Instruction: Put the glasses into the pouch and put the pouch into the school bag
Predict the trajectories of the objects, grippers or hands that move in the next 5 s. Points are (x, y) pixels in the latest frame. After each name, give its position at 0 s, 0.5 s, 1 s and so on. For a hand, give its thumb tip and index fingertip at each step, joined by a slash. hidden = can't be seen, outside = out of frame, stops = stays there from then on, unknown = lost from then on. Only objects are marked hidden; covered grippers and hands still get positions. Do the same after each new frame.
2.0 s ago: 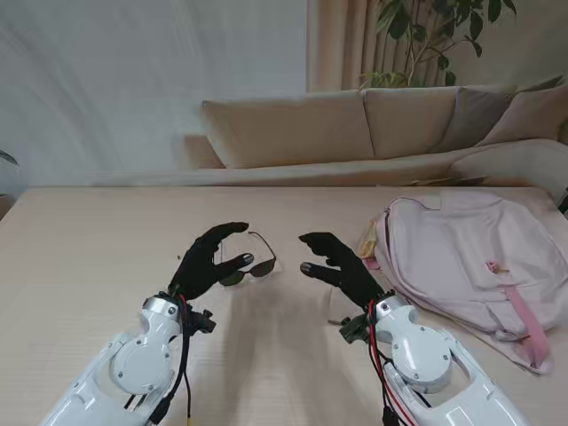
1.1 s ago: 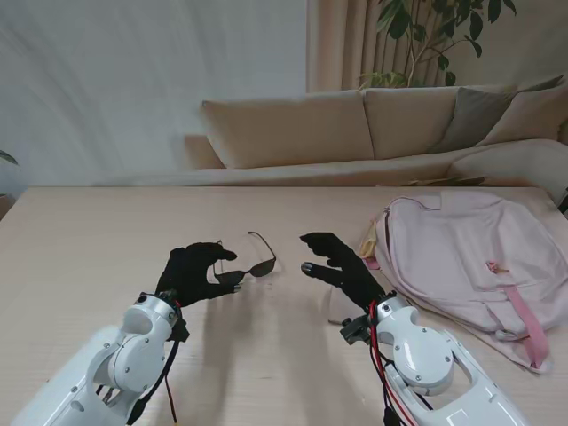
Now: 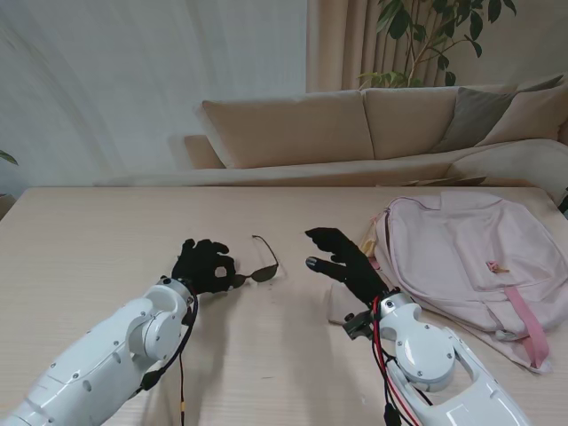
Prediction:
dark sunglasses: (248, 267) (247, 260) (252, 251) (263, 248) (266, 247) (264, 249) (264, 253) (269, 256) (264, 255) stops
left: (232, 283)/(233, 274) (225, 269)/(225, 263) (230, 268)/(230, 262) (241, 266)/(241, 260) (245, 264)/(245, 258) (245, 264)/(245, 257) (250, 269)/(250, 262) (255, 272)/(256, 264) (249, 269)/(249, 262) (247, 265)/(245, 258) (246, 265)/(244, 257)
right: (308, 262)/(306, 233) (310, 260)/(308, 233) (308, 247)/(310, 236) (294, 235)/(302, 235) (272, 243)/(280, 241) (246, 259)/(252, 248) (270, 201)/(275, 197) (248, 198)/(256, 198) (248, 206)/(257, 228) (255, 255)/(260, 241) (264, 264)/(268, 239)

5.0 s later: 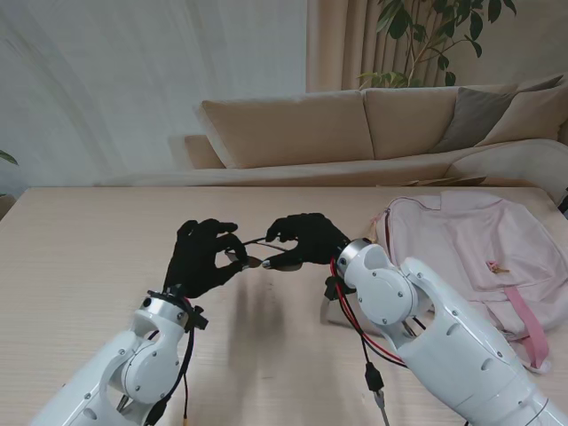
dark sunglasses: (264, 256) (262, 255) (260, 254) (259, 253) (260, 248) (262, 242) (264, 259) (273, 259) (271, 254) (266, 249) (255, 245)
left: (246, 265)/(244, 257) (245, 265)/(243, 257) (244, 265)/(242, 257) (243, 264)/(241, 252) (244, 264)/(243, 238) (247, 259)/(253, 221) (249, 262)/(247, 214) (260, 280)/(255, 237) (273, 280)/(262, 239) (284, 262)/(264, 240) (266, 264)/(259, 251)
right: (264, 264)/(268, 239) (271, 262)/(273, 242) (277, 260)/(278, 245) (277, 261)/(277, 245) (275, 262)/(276, 244) (274, 258)/(277, 242) (272, 257)/(275, 246) (272, 260)/(273, 248) (269, 253)/(269, 243) (268, 248)/(267, 238) (276, 244)/(278, 232)

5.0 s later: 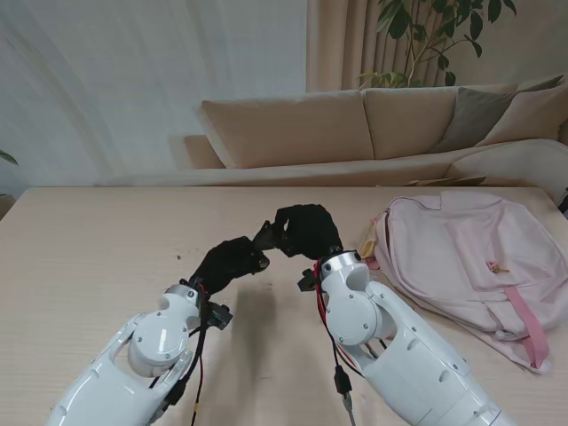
dark sunglasses: (255, 245) (241, 249) (242, 250) (252, 251) (257, 249) (254, 249) (258, 250) stops
left: (266, 264)/(259, 251) (243, 265)/(239, 253) (241, 267)/(238, 254) (250, 267)/(248, 255) (255, 265)/(252, 253) (253, 266)/(251, 253) (256, 267)/(254, 255) stops
right: (276, 244)/(278, 232) (285, 249)/(282, 224) (317, 281)/(313, 237) (352, 316)/(346, 261) (345, 329)/(348, 272) (332, 334)/(338, 274) (327, 334)/(336, 278) (323, 331)/(333, 279) (322, 328)/(331, 278) (325, 328)/(332, 276) (328, 324)/(333, 275)

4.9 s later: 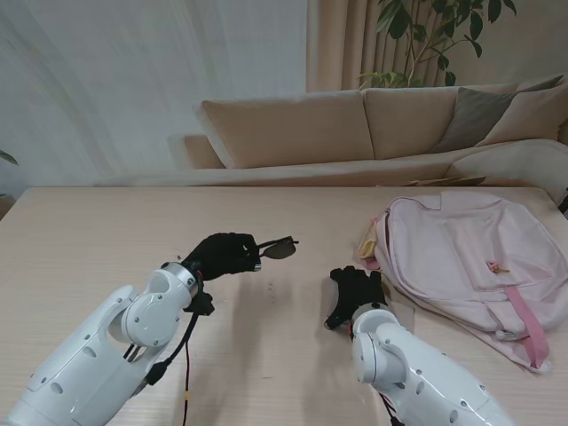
dark sunglasses: (260, 250) (258, 251) (249, 255) (220, 272) (206, 281) (217, 273) (225, 266) (231, 260) (239, 257) (245, 254) (247, 249)
grey glasses pouch: (372, 306) (372, 306) (358, 295) (319, 275) (290, 260) (293, 252) (296, 247) (297, 247) (297, 251) stops
left: (259, 267)/(256, 254) (257, 268)/(254, 255) (248, 272)/(245, 259) (218, 288)/(214, 274) (204, 297)/(201, 282) (214, 289)/(209, 273) (222, 281)/(215, 265) (228, 275)/(221, 259) (239, 268)/(233, 255) (246, 260)/(240, 247) (240, 242)/(231, 221)
right: (327, 325)/(333, 275) (335, 319)/(335, 276) (332, 309)/(322, 268) (301, 295)/(282, 252) (274, 284)/(250, 239) (277, 276)/(251, 233) (281, 272)/(251, 230) (280, 274)/(247, 232) (280, 278)/(250, 235) (279, 281)/(253, 238) (275, 278)/(255, 236)

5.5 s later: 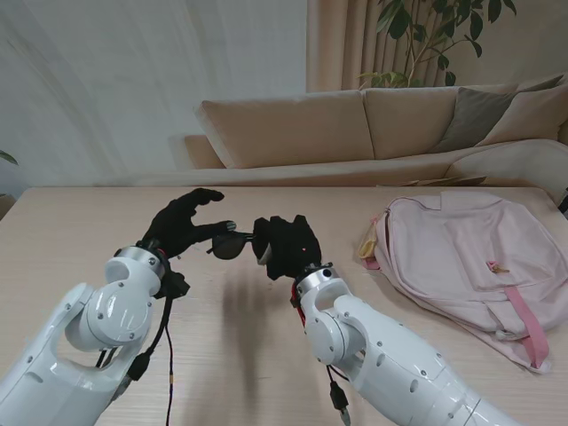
dark sunglasses: (248, 244) (251, 238) (255, 235) (256, 235) (259, 233) (260, 230) (258, 229) (259, 228) (269, 229) (261, 221) (262, 209)
grey glasses pouch: (293, 255) (295, 251) (296, 252) (296, 253) (295, 253) (294, 252) (291, 250) (291, 251) (295, 255) (287, 249) (277, 247)
left: (233, 225)/(223, 196) (235, 243)/(219, 230) (244, 238)/(229, 224) (257, 240)/(244, 225) (264, 239)/(253, 223) (272, 232)/(261, 203) (275, 219)/(262, 174) (282, 211)/(273, 168) (299, 223)/(297, 181) (280, 214)/(272, 170) (271, 239)/(261, 198)
right: (272, 276)/(257, 235) (275, 271)/(260, 230) (275, 272)/(260, 231) (275, 272)/(261, 231) (275, 271)/(263, 230) (274, 267)/(265, 226) (272, 264)/(263, 224) (272, 265)/(264, 225) (278, 267)/(270, 227) (271, 258)/(265, 219) (266, 247)/(262, 213)

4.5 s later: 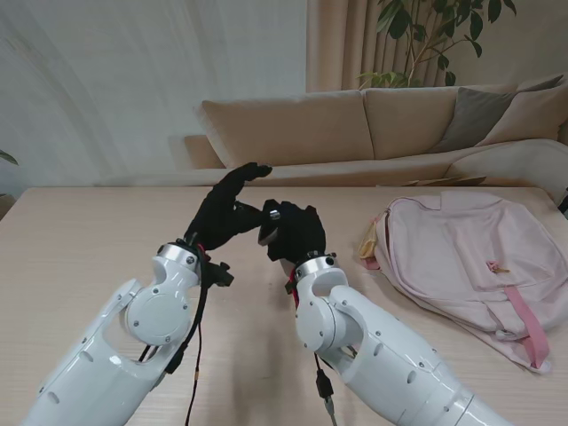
dark sunglasses: (261, 221) (262, 209) (263, 201) (257, 211) (248, 219) (239, 224) (237, 222) (237, 224) (238, 230) (249, 213) (254, 202)
grey glasses pouch: (287, 248) (277, 247) (266, 247) (253, 252) (249, 248) (249, 244) (250, 246) (248, 247) stops
left: (279, 214)/(271, 170) (271, 240)/(260, 199) (266, 258)/(251, 220) (265, 248)/(247, 218) (263, 245)/(243, 219) (270, 239)/(244, 218) (270, 241)/(243, 220) (267, 245)/(242, 222) (266, 246)/(241, 223) (269, 244)/(245, 220) (270, 243)/(246, 217)
right: (271, 257)/(264, 218) (266, 247)/(261, 213) (259, 241)/(258, 207) (244, 250)/(249, 202) (246, 252)/(242, 205) (288, 241)/(284, 185) (276, 229)/(259, 190) (239, 235)/(226, 203) (234, 238)/(232, 214) (255, 215)/(250, 197) (264, 208)/(258, 188)

